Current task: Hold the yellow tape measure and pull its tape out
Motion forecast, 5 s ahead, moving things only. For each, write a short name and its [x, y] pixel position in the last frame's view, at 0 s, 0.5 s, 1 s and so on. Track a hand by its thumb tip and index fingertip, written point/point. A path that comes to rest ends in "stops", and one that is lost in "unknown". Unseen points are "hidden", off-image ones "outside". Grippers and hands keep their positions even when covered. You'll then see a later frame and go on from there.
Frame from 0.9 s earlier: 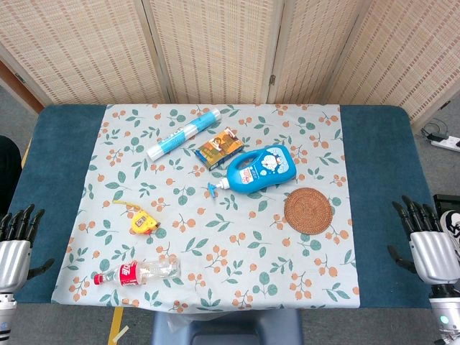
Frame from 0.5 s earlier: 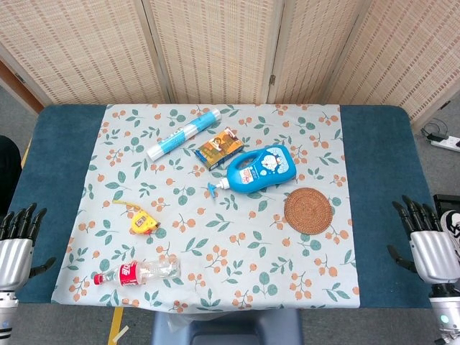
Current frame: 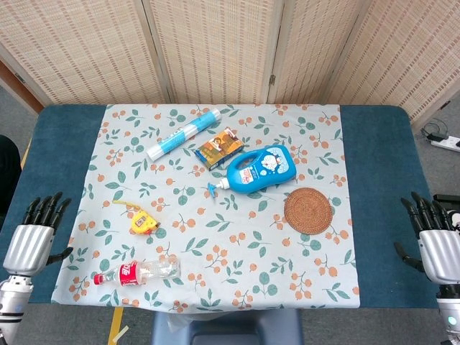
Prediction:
yellow tape measure: [144, 223] [144, 223] [144, 223] [144, 224] [143, 226] [143, 226] [143, 226] [143, 226] [143, 226] [150, 222] [168, 215]
left robot hand: [73, 248]/[70, 199] [114, 229]/[128, 196] [139, 234]/[160, 210] [134, 232]/[155, 209] [125, 236]/[144, 212] [129, 239]/[148, 213] [132, 241]/[148, 215] [135, 239]/[149, 214] [137, 238]/[149, 214] [146, 235]/[155, 210] [165, 229]/[172, 203]
right robot hand: [395, 242]/[401, 198] [398, 241]/[404, 196] [400, 245]/[407, 201] [400, 247]/[408, 202] [399, 247]/[406, 202] [402, 247]/[410, 203] [400, 247]/[408, 203] [400, 247]/[408, 203] [400, 248]/[408, 204] [385, 242]/[389, 200] [345, 231]/[343, 199]

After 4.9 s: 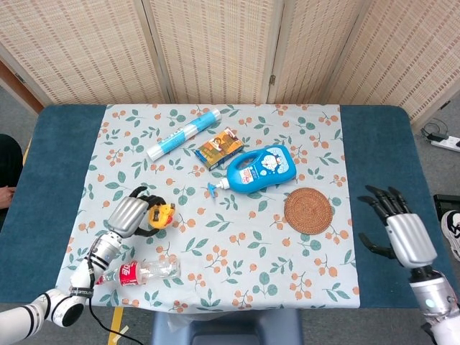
yellow tape measure: [161, 216] [195, 212] [218, 219] [222, 219] [225, 219] [224, 219] [224, 219] [223, 219] [214, 217] [195, 212] [173, 205]
left robot hand: [158, 229]/[165, 204] [191, 227]/[200, 200] [213, 233]/[224, 206] [216, 233]/[228, 207] [219, 233]/[231, 207] [218, 232]/[230, 207] [218, 232]/[230, 207] [217, 231]/[229, 207] [209, 230]/[220, 205] [190, 225]/[201, 200] [167, 216]/[177, 192]
right robot hand: [359, 233]/[359, 198] [286, 223]/[281, 206] [252, 218]/[247, 203] [246, 218]/[242, 205] [241, 219]/[238, 208] [240, 219]/[239, 211] [242, 220]/[243, 214] [244, 220]/[252, 217] [247, 218]/[254, 215] [261, 215]/[269, 214] [288, 217]/[298, 217]

